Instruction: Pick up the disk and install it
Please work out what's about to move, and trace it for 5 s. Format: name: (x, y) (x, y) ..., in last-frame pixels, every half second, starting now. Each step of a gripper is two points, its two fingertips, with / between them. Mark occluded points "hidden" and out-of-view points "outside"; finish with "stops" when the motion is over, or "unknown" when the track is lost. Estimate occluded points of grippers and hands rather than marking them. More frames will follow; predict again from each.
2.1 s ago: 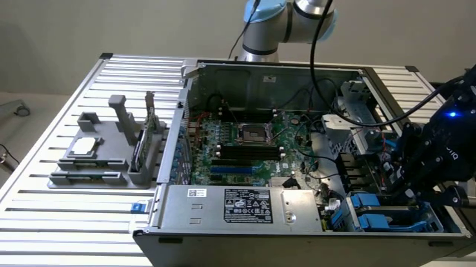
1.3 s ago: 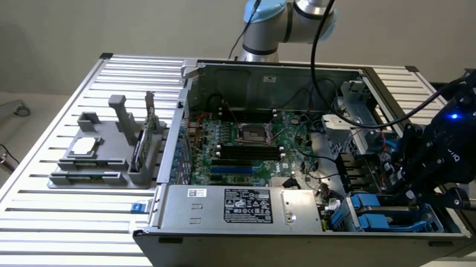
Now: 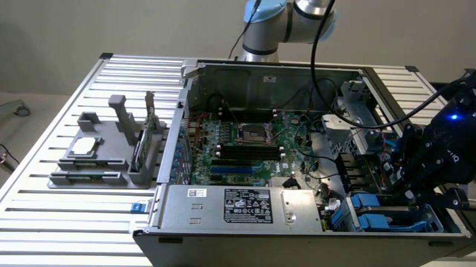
gripper: (398, 198)/(396, 194) (398, 199)/(396, 194) (398, 199)/(397, 195) (398, 200)/(396, 196) (399, 200)/(397, 196) (400, 200)/(398, 196) (399, 201)/(397, 197) (398, 202)/(396, 198) (398, 202)/(396, 198) (403, 203)/(398, 191) (410, 203)/(400, 183)

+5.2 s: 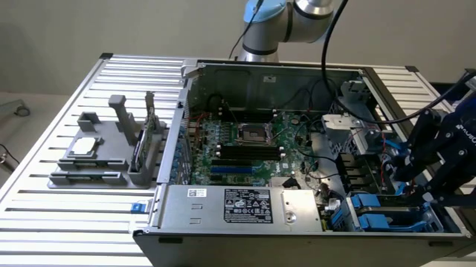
gripper: (411, 202)/(402, 181) (416, 198)/(406, 178) (419, 195)/(408, 174) (421, 192)/(410, 171) (418, 191)/(407, 169) (408, 187)/(397, 166) (396, 175)/(386, 155) (390, 165)/(381, 148) (391, 165)/(384, 153) stops

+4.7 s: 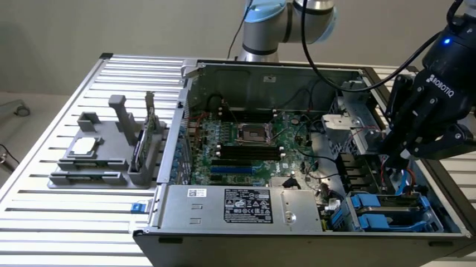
gripper: (393, 168)/(385, 155) (393, 168)/(385, 155) (393, 168)/(385, 155) (392, 168)/(385, 155) (392, 169)/(384, 157) (393, 168)/(385, 156) (394, 166)/(386, 154) (400, 168)/(392, 156) (401, 169)/(393, 158) (398, 167)/(396, 163) (398, 168)/(395, 164)

